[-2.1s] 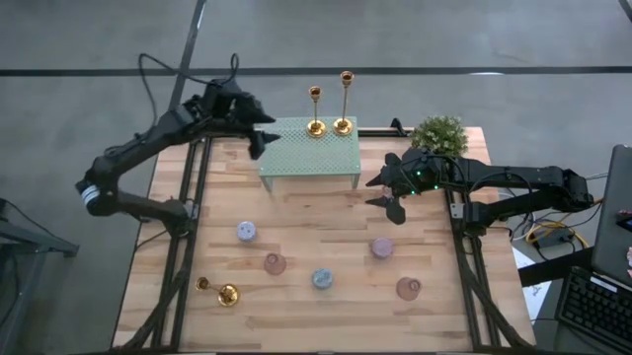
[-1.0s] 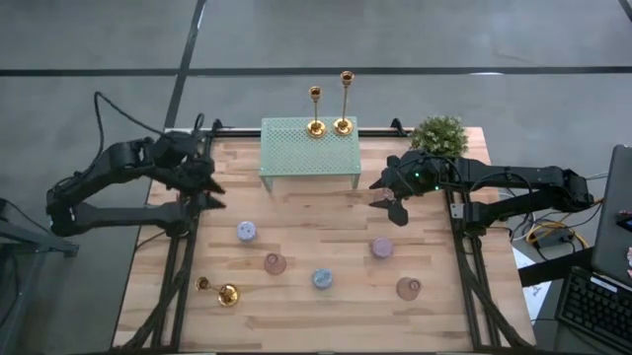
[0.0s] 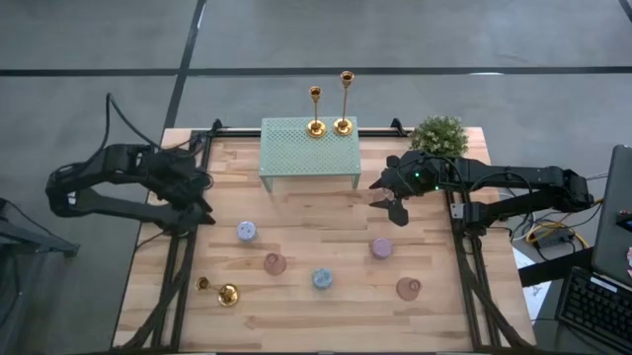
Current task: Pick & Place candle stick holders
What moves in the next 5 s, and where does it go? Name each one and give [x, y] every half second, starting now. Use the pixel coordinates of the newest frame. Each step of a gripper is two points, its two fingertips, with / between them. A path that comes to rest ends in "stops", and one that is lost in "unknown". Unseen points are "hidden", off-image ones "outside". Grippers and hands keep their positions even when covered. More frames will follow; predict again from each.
robot's left gripper: [214, 211]/[216, 222] [205, 225]/[206, 236] [189, 239]/[191, 251] [181, 251]/[182, 268] [185, 274]/[184, 292] [206, 283]/[206, 300] [213, 279]/[213, 296] [218, 280]/[217, 297] [223, 280]/[221, 295] [222, 283]/[221, 291] [222, 287]/[221, 288]

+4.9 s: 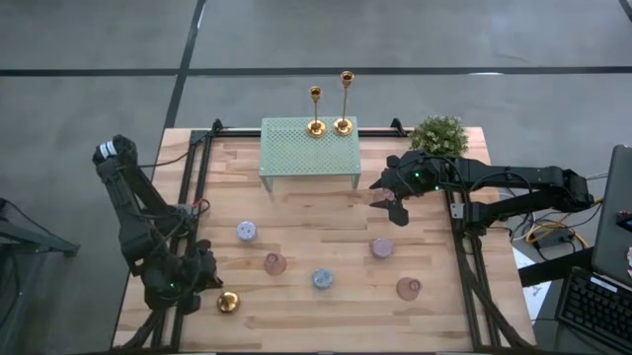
gold metal candlestick: [219, 294] [222, 286] [233, 259] [249, 214] [263, 173] [278, 142] [283, 126] [282, 116] [280, 107] [284, 111] [284, 115]
robot's left gripper: [222, 287]/[222, 288] [222, 280]/[222, 281] [231, 251]/[231, 252] [248, 203]/[248, 204] [259, 159]/[259, 160] [284, 133]/[285, 133] [279, 110]/[280, 110] [277, 96]/[278, 97] [279, 94]/[279, 94] [285, 100]/[285, 100] [284, 104]/[285, 104]

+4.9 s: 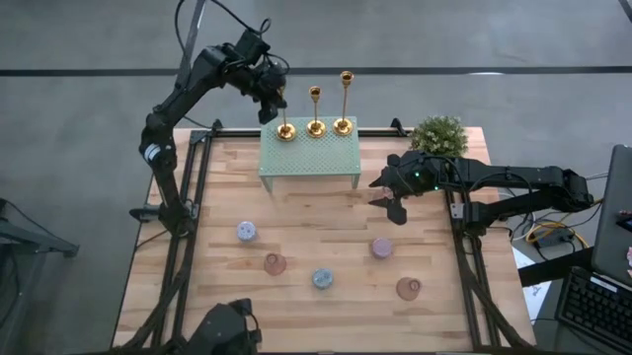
robot's left gripper: [285, 105]/[285, 106] [283, 106]/[284, 106] [283, 104]/[283, 106] [282, 102]/[283, 107] [274, 93]/[277, 105] [257, 94]/[261, 106] [246, 97]/[251, 110] stops
robot's right gripper: [368, 203]/[369, 188] [368, 203]/[369, 188] [368, 203]/[369, 188] [368, 203]/[369, 188] [368, 203]/[369, 188] [371, 204]/[372, 190] [388, 211]/[392, 199] [392, 195]/[404, 190] [390, 196]/[403, 192] [388, 189]/[401, 186] [385, 191]/[398, 188]

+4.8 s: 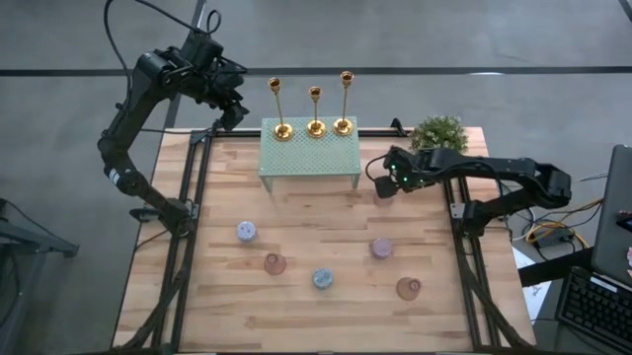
pink glass candle holder: [383, 197] [384, 198] [385, 198] [387, 199] [387, 200] [388, 193] [387, 175] [372, 153] [354, 144] [352, 146] [349, 147]
robot's right gripper: [385, 190]/[398, 187] [385, 193]/[396, 190] [388, 193]/[395, 191] [390, 193]/[392, 192] [391, 192]/[392, 192] [388, 195]/[389, 195] [381, 173]/[382, 172] [371, 147]/[372, 147] [358, 137]/[359, 136] stops

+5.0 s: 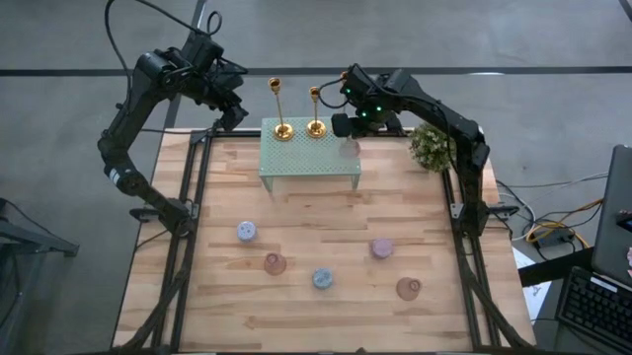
robot's right gripper: [354, 138]/[355, 138] [349, 138]/[351, 138] [350, 138]/[351, 138] [349, 139]/[350, 139] [347, 138]/[352, 138] [353, 130]/[362, 129] [367, 145]/[375, 138] [356, 160]/[363, 153] [350, 171]/[362, 159] [339, 161]/[355, 146] [341, 153]/[359, 141]

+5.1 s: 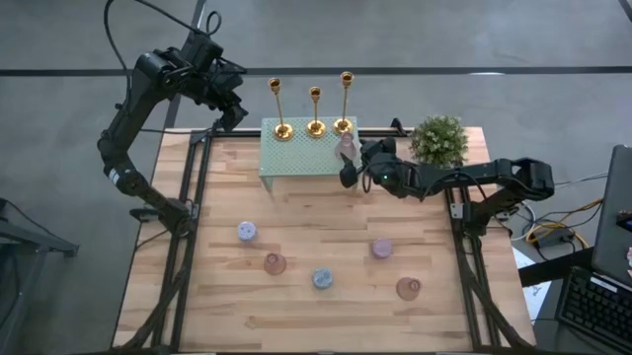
robot's right gripper: [341, 152]/[359, 141] [343, 148]/[358, 139] [333, 148]/[346, 140] [333, 139]/[343, 133] [337, 139]/[346, 133] [340, 135]/[348, 131] [341, 134]/[348, 130] [341, 132]/[352, 126] [343, 134]/[357, 125] [357, 155]/[368, 144] [380, 217]/[383, 206]

